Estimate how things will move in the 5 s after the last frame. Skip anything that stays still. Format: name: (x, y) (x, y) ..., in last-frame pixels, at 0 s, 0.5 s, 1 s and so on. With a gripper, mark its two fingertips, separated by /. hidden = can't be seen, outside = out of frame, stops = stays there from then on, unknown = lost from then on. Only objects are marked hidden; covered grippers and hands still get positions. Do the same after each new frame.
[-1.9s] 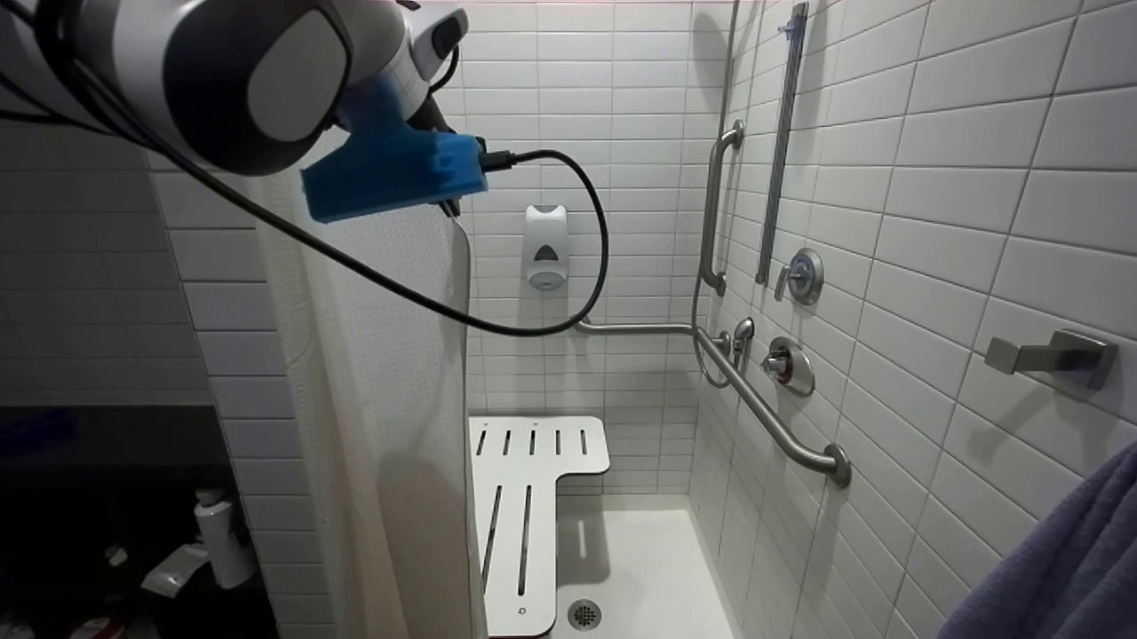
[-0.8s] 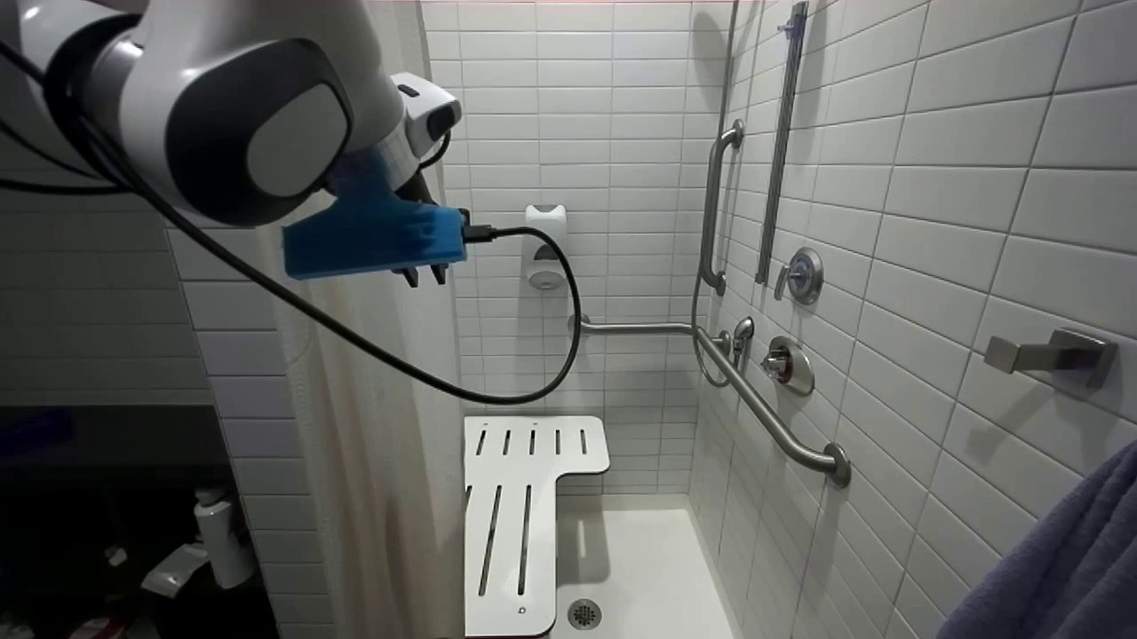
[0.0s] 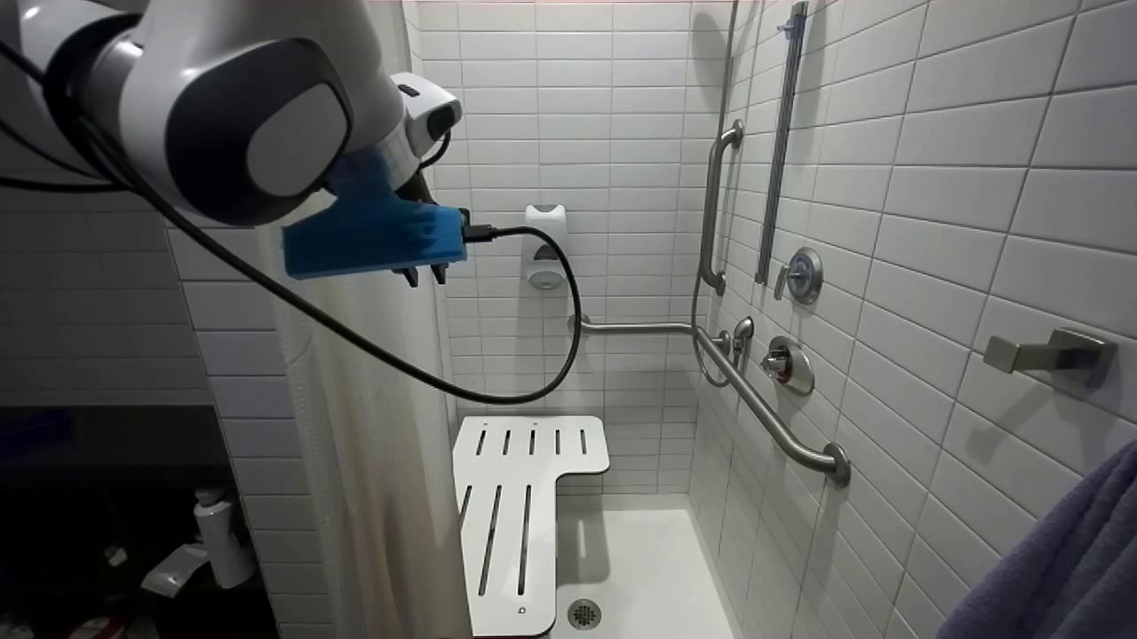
gripper: (442, 279)/(418, 282) (442, 279)/(418, 282) (445, 280)/(417, 283) (491, 295)/(426, 302) (502, 296)/(428, 313) (479, 272)/(409, 297) (461, 251)/(393, 275) (444, 246)/(377, 268) (447, 237)/(384, 263) (421, 192)/(362, 218) (416, 158)/(361, 178)

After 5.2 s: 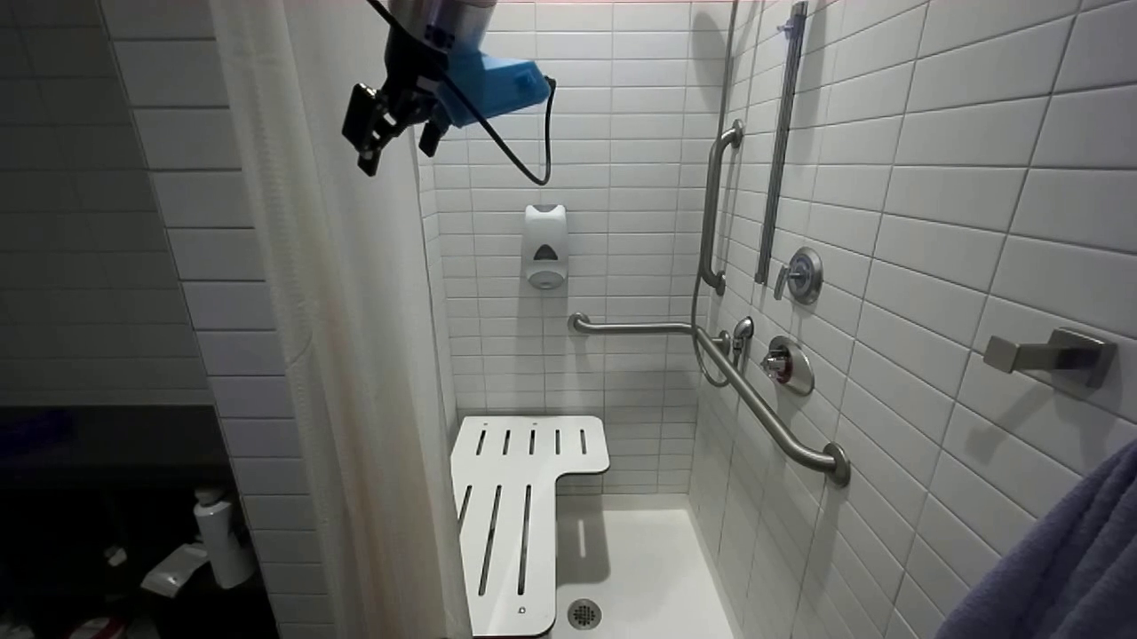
gripper: (422, 155)/(368, 173) (433, 153)/(384, 169) (433, 147)/(388, 163) (422, 137)/(378, 153) (424, 141)/(392, 154) (415, 153)/(409, 156) (408, 156)/(408, 156) (416, 154)/(401, 161) (428, 151)/(391, 167) (429, 138)/(388, 157) (423, 117)/(390, 133)

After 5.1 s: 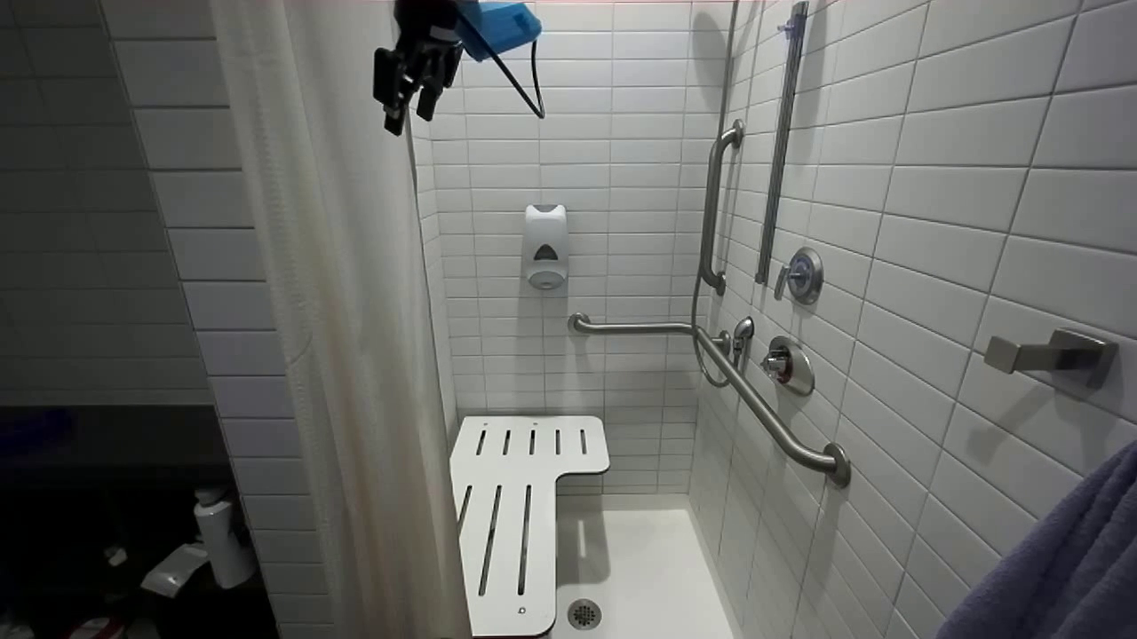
white shower curtain: (352, 312) (360, 312) (368, 311) (375, 311) (382, 311) (390, 311) (400, 311) (410, 311) (412, 311) (412, 311) (397, 312)
gripper: (422, 119)/(392, 133) (415, 130)/(409, 133) (428, 129)/(427, 129) (456, 113)/(454, 113) (468, 105)/(466, 106) (479, 103)/(477, 103) (493, 99)/(492, 99) (510, 91)/(508, 91) (514, 89)/(513, 89) (521, 88)/(519, 88) (515, 91)/(494, 90)

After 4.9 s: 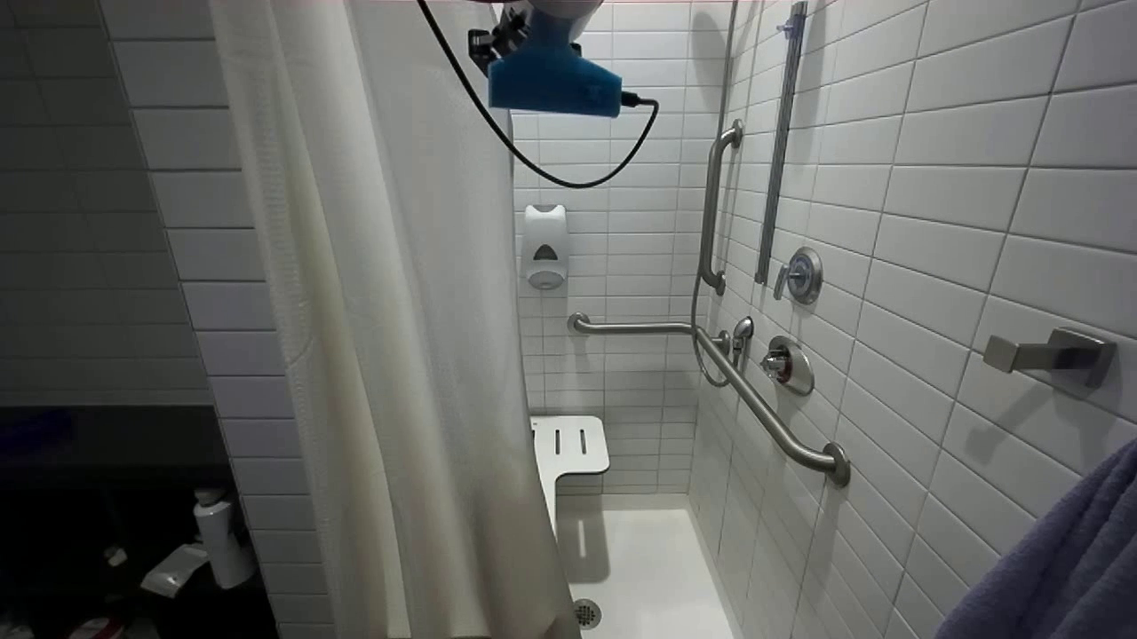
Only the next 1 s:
white shower curtain: (401, 312) (372, 309) (350, 309)
gripper: (518, 90)/(502, 88) (497, 105)/(448, 111) (496, 105)/(433, 114)

